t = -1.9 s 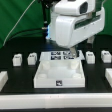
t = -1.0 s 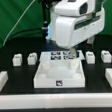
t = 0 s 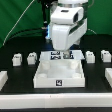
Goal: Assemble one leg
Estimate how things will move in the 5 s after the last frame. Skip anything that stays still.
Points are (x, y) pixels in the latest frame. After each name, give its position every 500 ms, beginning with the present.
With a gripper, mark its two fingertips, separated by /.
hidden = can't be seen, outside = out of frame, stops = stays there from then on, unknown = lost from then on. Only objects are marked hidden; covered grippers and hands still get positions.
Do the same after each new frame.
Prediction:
white square tabletop: (60, 73) (60, 73) (60, 73) (60, 73) (59, 74) (59, 74) (59, 75) (65, 76) (76, 79) (84, 81) (85, 81)
gripper: (68, 57)/(75, 50) (68, 57)/(74, 50) (67, 57)/(67, 50) (64, 67)/(65, 58) (65, 68)/(65, 60) (65, 65)/(65, 64) (65, 66)/(65, 64) (70, 67)/(70, 66) (82, 70)/(81, 68) (85, 71)/(84, 70) (85, 73)/(84, 69)

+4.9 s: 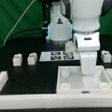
gripper: (85, 73)/(84, 69) (86, 76)/(84, 66) (85, 71)/(84, 62) (80, 51)/(81, 45) (77, 52)/(83, 46) (80, 50)/(94, 47) (94, 51)/(110, 49) (100, 53)/outside (96, 53)/outside (102, 54)/outside (102, 56)/outside

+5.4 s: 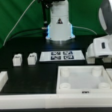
white table leg with tags: (106, 57) (106, 57) (107, 57) (107, 57) (106, 49) (106, 45) (107, 43) (107, 45) (108, 47) (108, 48) (106, 52)
gripper: (102, 57)/outside (101, 59)/outside (102, 59)/outside (104, 59)/(111, 58) (103, 50)/(111, 50) (102, 42)/(109, 41) (105, 45)/outside (104, 43)/outside (106, 44)/outside (105, 45)/outside (100, 46)/(109, 44)

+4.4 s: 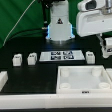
white table leg with tags: (109, 48) (107, 51) (105, 54) (103, 57) (105, 61) (106, 67) (106, 70) (107, 73) (108, 74) stops
gripper: (105, 45)/outside (99, 45)/(109, 43) (101, 50)/(111, 48) (100, 52)/(109, 50) (102, 55)/outside (100, 64)/(110, 62) (102, 64)/outside (102, 68)/outside (104, 68)/outside (97, 64)/outside (97, 61)/outside

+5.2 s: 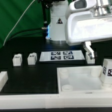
gripper: (97, 58)/outside (98, 55)/outside (103, 53)/outside (101, 55)/outside (101, 57)/outside (99, 66)/outside (100, 67)/outside (101, 67)/(111, 65) (101, 66)/outside (104, 65)/outside (109, 64)/outside

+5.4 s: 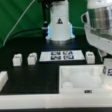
gripper: (107, 63)/outside (103, 64)/outside (101, 68)/outside (102, 68)/outside (103, 68)/outside (103, 67)/outside (107, 66)/outside (106, 65)/outside (100, 66)/outside (99, 70)/outside (100, 70)/outside

